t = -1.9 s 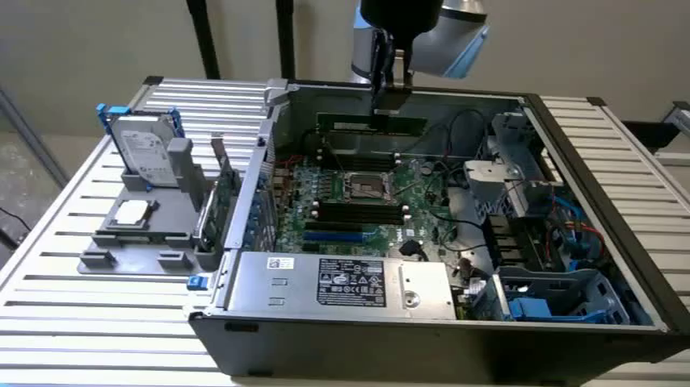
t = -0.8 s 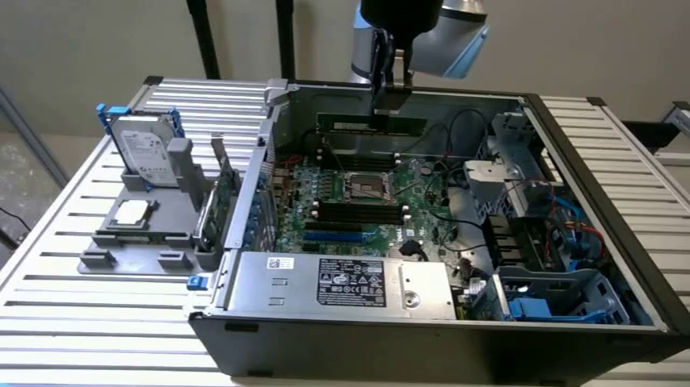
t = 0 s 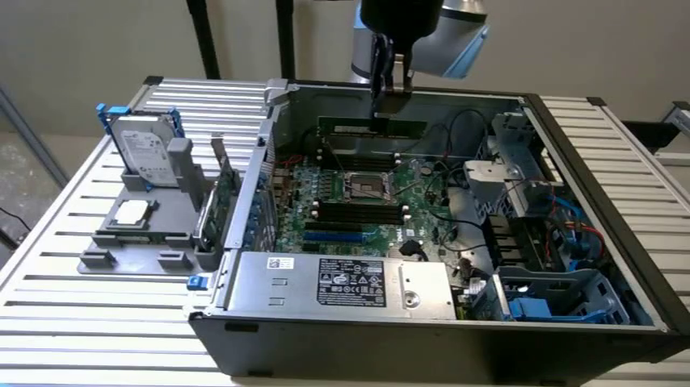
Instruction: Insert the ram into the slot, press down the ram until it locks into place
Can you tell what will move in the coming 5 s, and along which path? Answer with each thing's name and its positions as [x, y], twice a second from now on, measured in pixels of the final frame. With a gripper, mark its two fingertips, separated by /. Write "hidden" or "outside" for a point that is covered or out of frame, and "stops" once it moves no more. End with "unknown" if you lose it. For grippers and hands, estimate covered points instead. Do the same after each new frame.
green RAM module: [372, 128] [371, 133] [371, 137] [370, 142] [369, 146] [368, 148] [368, 151] [367, 156] [367, 160] [367, 165] [367, 169]
gripper: [378, 123]/[378, 124] [377, 129]/[377, 130] [376, 135]/[376, 136] [375, 139]/[375, 141] [375, 142]/[375, 144] [374, 145]/[374, 146] [373, 148]/[373, 150] [372, 153]/[372, 154] [372, 158]/[372, 160] [371, 163]/[371, 165] [370, 168]/[370, 170]

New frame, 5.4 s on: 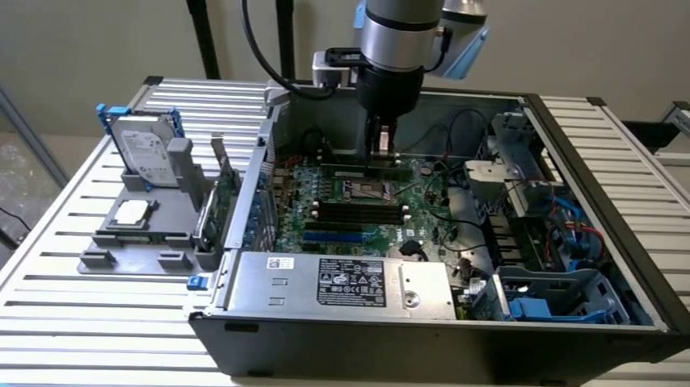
green RAM module: [367, 173] [367, 177] [368, 181] [368, 185] [369, 189] [368, 194] [367, 198] [366, 200] [365, 202] stops
gripper: [370, 172]/[370, 173] [372, 175]/[372, 176] [373, 179]/[373, 180] [373, 183]/[373, 184] [372, 187]/[372, 189] [371, 192]/[372, 193] [371, 196]/[371, 197] [370, 198]/[370, 199] [369, 199]/[369, 200] stops

